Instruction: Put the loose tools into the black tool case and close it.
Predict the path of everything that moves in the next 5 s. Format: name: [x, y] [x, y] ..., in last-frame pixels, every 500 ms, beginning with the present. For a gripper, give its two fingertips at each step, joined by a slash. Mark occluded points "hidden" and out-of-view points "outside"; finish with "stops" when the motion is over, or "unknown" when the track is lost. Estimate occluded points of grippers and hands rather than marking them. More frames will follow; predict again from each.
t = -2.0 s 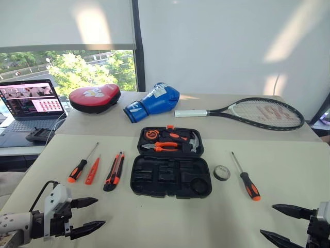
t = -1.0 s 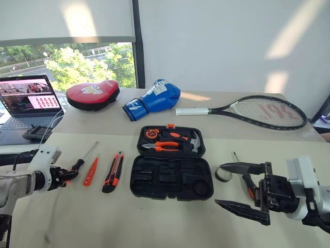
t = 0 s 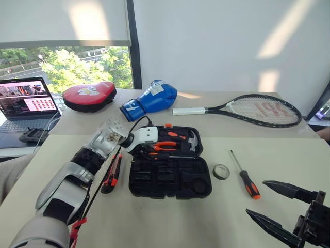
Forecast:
black and orange screwdriver: [165, 157] [156, 162] [158, 159] [158, 160] [155, 162] [157, 161] [154, 161] [151, 161] stops
black and orange screwdriver: [246, 179] [248, 180] [250, 180] [249, 181] [245, 181] [247, 181] [221, 172] [188, 161] [177, 165] [177, 167] [178, 169]
left gripper: [156, 154]/[156, 159] [146, 160]/[146, 165] [149, 157]/[152, 163] [162, 159]/[163, 161] [157, 161]/[158, 163] [162, 161]/[164, 185] [150, 163]/[152, 190] [133, 165]/[135, 192] [128, 165]/[133, 192] [127, 167]/[132, 193] [116, 172]/[121, 194]
right gripper: [262, 182]/[245, 209] [263, 182]/[245, 209] [260, 179]/[242, 206] [254, 173]/[236, 199] [253, 168]/[234, 186] [247, 179]/[238, 182] [219, 170]/[212, 173] [186, 158]/[182, 162] [180, 163]/[178, 168] [180, 165]/[178, 170] [167, 153]/[166, 157]

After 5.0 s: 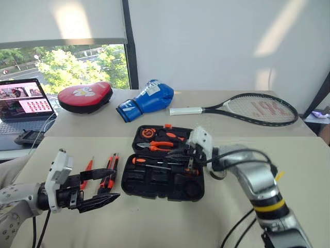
black and orange screwdriver: [150, 162] [151, 162] [151, 162] [152, 162] [155, 162] stops
orange voltage tester pen: [87, 174] [87, 173] [87, 172] [93, 170] [122, 161] [154, 161] [157, 168] [152, 169] [151, 171] [151, 172] [154, 172]
orange and black utility knife: [108, 175] [108, 175] [109, 175] [110, 174] [112, 173] [114, 173] [112, 173] [112, 173] [112, 173] [114, 173] [115, 172]
roll of black tape: [218, 172] [218, 172] [219, 173] [220, 173] [222, 174] [224, 174] [222, 173] [222, 173] [222, 173] [223, 173] [224, 174]
black tool case: [164, 163] [164, 164] [164, 164] [165, 164] [168, 164] [170, 164] stops
left gripper: [116, 172]/[121, 194] [105, 169]/[115, 187] [95, 166]/[109, 179] [87, 167]/[104, 172] [114, 160]/[122, 166] [144, 159]/[144, 165] [145, 166]/[146, 171] [140, 166]/[141, 172] [142, 166]/[144, 176] [151, 153]/[152, 157] [152, 167]/[152, 170]
right gripper: [167, 153]/[166, 157] [173, 161]/[171, 169] [176, 163]/[174, 178] [188, 162]/[185, 189] [199, 164]/[194, 193] [212, 167]/[204, 199] [227, 181]/[215, 212] [231, 184]/[219, 216] [232, 186]/[221, 219] [232, 185]/[221, 218] [230, 184]/[219, 216]

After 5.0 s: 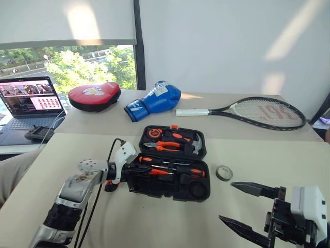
orange and black utility knife: [115, 172] [116, 172] [116, 172] [116, 172] [115, 173] [114, 175] [114, 174] [114, 173] [143, 148] [155, 184] [158, 186]
left gripper: [152, 167]/[152, 170] [156, 164]/[157, 166] [159, 163]/[159, 165] [163, 162]/[163, 164] [157, 163]/[158, 165] [154, 173]/[154, 175] [106, 149]/[124, 153] [109, 177]/[119, 179] [137, 148]/[140, 156] [141, 180]/[143, 190] [147, 176]/[148, 187]
right gripper: [230, 184]/[219, 216] [230, 183]/[218, 214] [229, 182]/[217, 213] [227, 181]/[216, 212] [228, 181]/[216, 211] [228, 180]/[216, 211] [223, 175]/[214, 206] [223, 175]/[216, 206] [227, 178]/[217, 208] [235, 185]/[222, 216] [237, 185]/[223, 216]

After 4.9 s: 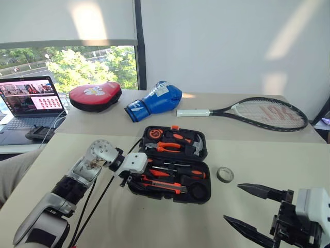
roll of black tape: [225, 175] [223, 175] [223, 175] [222, 174] [221, 174] [220, 169] [203, 184] [195, 189] stops
left gripper: [145, 180]/[147, 190] [156, 161]/[154, 176] [154, 175]/[154, 180] [152, 166]/[154, 175] [154, 162]/[158, 185] [148, 166]/[154, 191] [142, 168]/[149, 192] [140, 167]/[147, 191] [138, 151]/[147, 165] [143, 137]/[145, 139] [140, 135]/[141, 138]
right gripper: [237, 185]/[223, 216] [237, 183]/[223, 214] [235, 188]/[223, 219] [232, 172]/[219, 192] [225, 172]/[216, 183] [219, 171]/[213, 177] [201, 188]/[197, 194] [192, 188]/[188, 199] [187, 159]/[185, 169] [203, 142]/[200, 145] [197, 143]/[197, 146]

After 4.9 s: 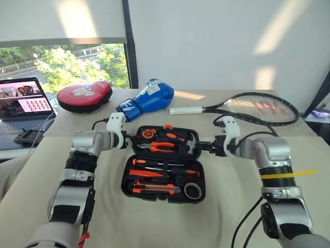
black and orange screwdriver: [152, 163] [154, 160] [156, 157] hidden hidden hidden hidden hidden hidden hidden hidden
black and orange screwdriver: [178, 171] [181, 168] [185, 165] hidden hidden hidden hidden hidden hidden hidden hidden
orange voltage tester pen: [147, 174] [150, 171] [153, 168] [149, 180] hidden hidden hidden hidden hidden hidden hidden
orange and black utility knife: [153, 188] [156, 185] [159, 181] [154, 196] hidden hidden hidden hidden hidden hidden hidden
roll of black tape: [193, 191] [196, 187] [199, 183] [195, 205] hidden hidden hidden hidden hidden hidden hidden
black tool case: [165, 165] [168, 158] [171, 151] [169, 183] [164, 179] [161, 168] [159, 155] stops
left gripper: [140, 136]/[141, 139] [138, 132]/[139, 135] [136, 127]/[136, 131] [124, 160]/[125, 167] [118, 176]/[118, 180] [118, 182]/[118, 185] [132, 170]/[136, 179] [142, 161]/[151, 178] stops
right gripper: [196, 144]/[196, 147] [201, 141]/[201, 144] [206, 139]/[206, 142] [226, 173]/[221, 182] [203, 190]/[200, 195] [189, 183]/[187, 187] [187, 162]/[181, 168] [179, 167]/[167, 175] [177, 168]/[169, 175] [175, 168]/[171, 175] [177, 171]/[169, 176]

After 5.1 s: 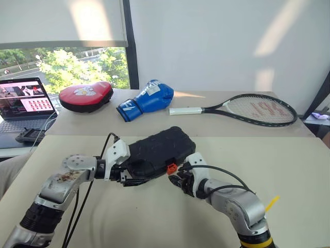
right gripper: [177, 171]/[169, 177] [176, 169]/[167, 175] [174, 167]/[165, 173] [171, 166]/[166, 170] [170, 164]/[166, 168] [177, 168]/[165, 173] [176, 167]/[166, 172] [175, 166]/[168, 170] [177, 165]/[170, 169] [180, 163]/[171, 169] [177, 166]/[173, 169]

